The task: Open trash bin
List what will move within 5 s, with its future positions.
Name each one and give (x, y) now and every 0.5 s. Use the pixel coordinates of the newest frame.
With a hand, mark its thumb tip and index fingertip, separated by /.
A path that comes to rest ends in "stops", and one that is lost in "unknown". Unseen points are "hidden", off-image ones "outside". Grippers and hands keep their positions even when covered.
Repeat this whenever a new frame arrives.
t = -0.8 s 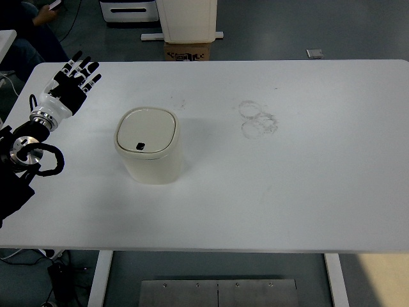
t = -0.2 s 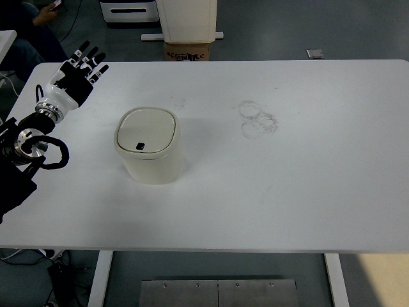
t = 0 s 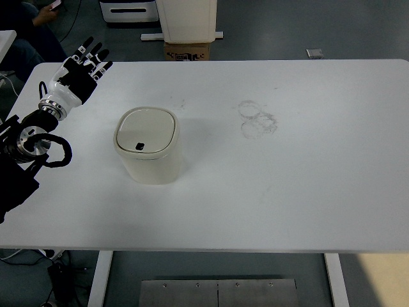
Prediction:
cream trash bin with hinged lid: (149, 145) (149, 145) (149, 145) (149, 145) (149, 145) (149, 145) (149, 145) (149, 145) (150, 144) (152, 140) (152, 133)
black and white robot hand: (108, 51)/(92, 38) (109, 42)/(95, 26) (117, 56)/(109, 27) (121, 80)/(121, 38) (114, 121)/(131, 75) (108, 144)/(144, 98) (110, 167)/(151, 122) (113, 179)/(154, 136) (117, 166)/(158, 121) (118, 121)/(156, 70) (127, 63)/(144, 12)

